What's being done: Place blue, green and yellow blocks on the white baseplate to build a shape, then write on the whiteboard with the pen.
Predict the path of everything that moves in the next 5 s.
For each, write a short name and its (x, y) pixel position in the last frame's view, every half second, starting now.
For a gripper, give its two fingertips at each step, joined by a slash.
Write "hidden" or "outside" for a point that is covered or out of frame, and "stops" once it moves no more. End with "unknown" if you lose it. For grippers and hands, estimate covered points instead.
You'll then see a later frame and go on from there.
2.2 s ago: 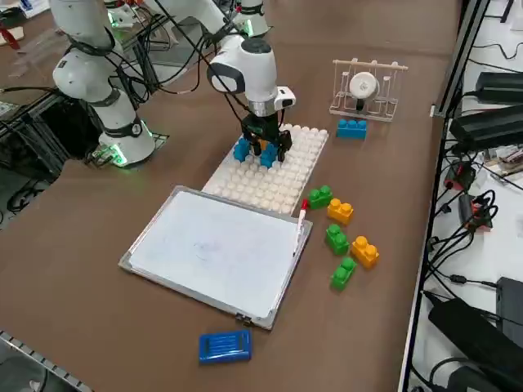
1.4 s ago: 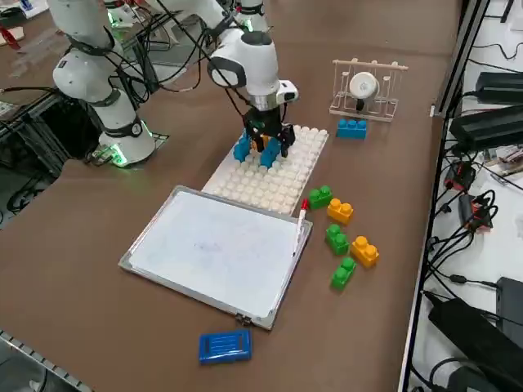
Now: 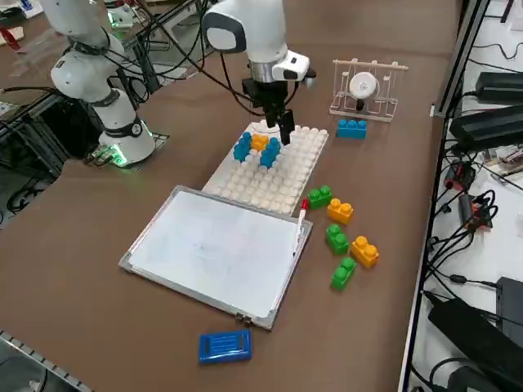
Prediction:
green block: (320, 197) (320, 197) (320, 197) (320, 198) (320, 198) (318, 197) (318, 194) (323, 187) (317, 175) (299, 159) (295, 160)
gripper: (286, 143)/(271, 126) (297, 160)/(285, 141) (311, 178)/(300, 158) (319, 193)/(308, 172) (325, 199)/(309, 180) (322, 198)/(312, 187) (321, 195)/(316, 190) (328, 192)/(323, 187) (320, 169)/(316, 163) (300, 161)/(300, 155) (292, 164)/(295, 158)

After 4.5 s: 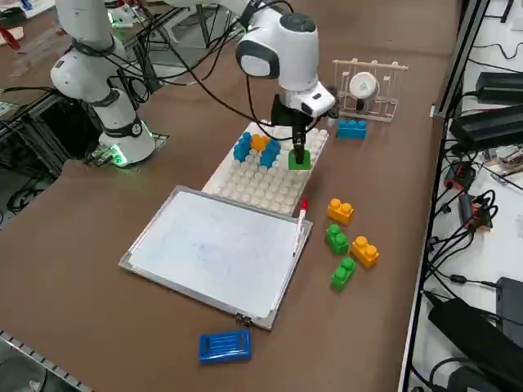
green block: (299, 159) (295, 160) (291, 161) (287, 160) (282, 160) stops
gripper: (300, 161)/(300, 155) (292, 164)/(295, 158) (288, 160)/(292, 154) (277, 160)/(281, 154) (277, 160)/(281, 154) (278, 159)/(282, 153) (278, 159)/(281, 153) (278, 160)/(281, 154) stops

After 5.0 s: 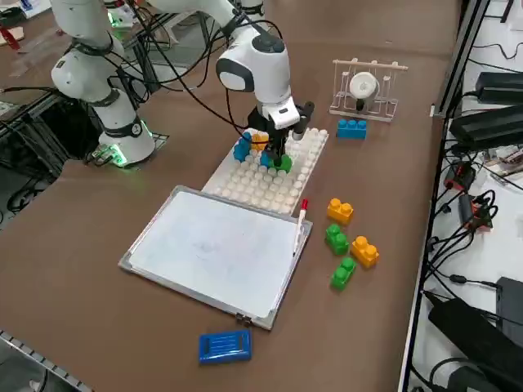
gripper: (278, 164)/(281, 158) (277, 167)/(282, 158) (272, 174)/(282, 155) (277, 171)/(286, 151) (283, 149)/(292, 128) (295, 122)/(306, 102) (319, 115)/(331, 99) (340, 118)/(353, 102) (348, 124)/(359, 109) (350, 128)/(359, 113) (353, 130)/(360, 116)

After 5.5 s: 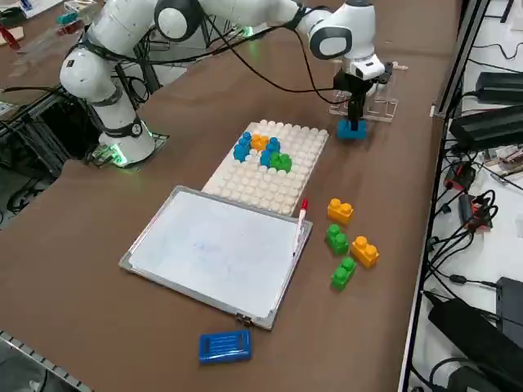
blue three-stud block: (351, 129) (351, 129) (351, 129) (352, 128) (355, 125) (359, 121) (345, 123) (325, 126) (305, 130) (304, 138) (304, 146)
gripper: (355, 130)/(360, 117) (355, 131)/(360, 118) (353, 135)/(357, 124) (354, 134)/(357, 127) (355, 133)/(357, 127) (362, 124)/(364, 118) (358, 131)/(356, 123) (333, 132)/(329, 124) (311, 133)/(305, 126) (309, 138)/(299, 133) (312, 147)/(301, 143)

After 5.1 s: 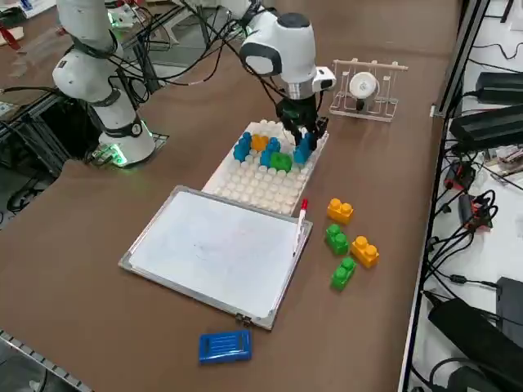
blue three-stud block: (304, 148) (302, 150) (300, 153) (298, 155) (298, 156) stops
gripper: (312, 149)/(301, 146) (308, 153)/(296, 151) (306, 153)/(295, 152) (306, 154)/(294, 152) (305, 156)/(294, 154) (305, 158)/(294, 156) (305, 159)/(294, 157) (305, 159)/(294, 157) (308, 164)/(290, 159) (314, 160)/(289, 155) (320, 142)/(294, 137)

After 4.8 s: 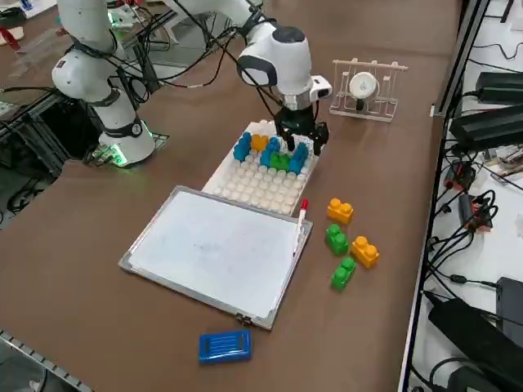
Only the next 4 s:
gripper: (318, 154)/(291, 150) (319, 129)/(295, 121) (311, 126)/(291, 111) (293, 160)/(276, 141) (293, 187)/(268, 171) (303, 201)/(272, 193) (308, 215)/(277, 209) (311, 219)/(280, 213) (313, 220)/(282, 216)

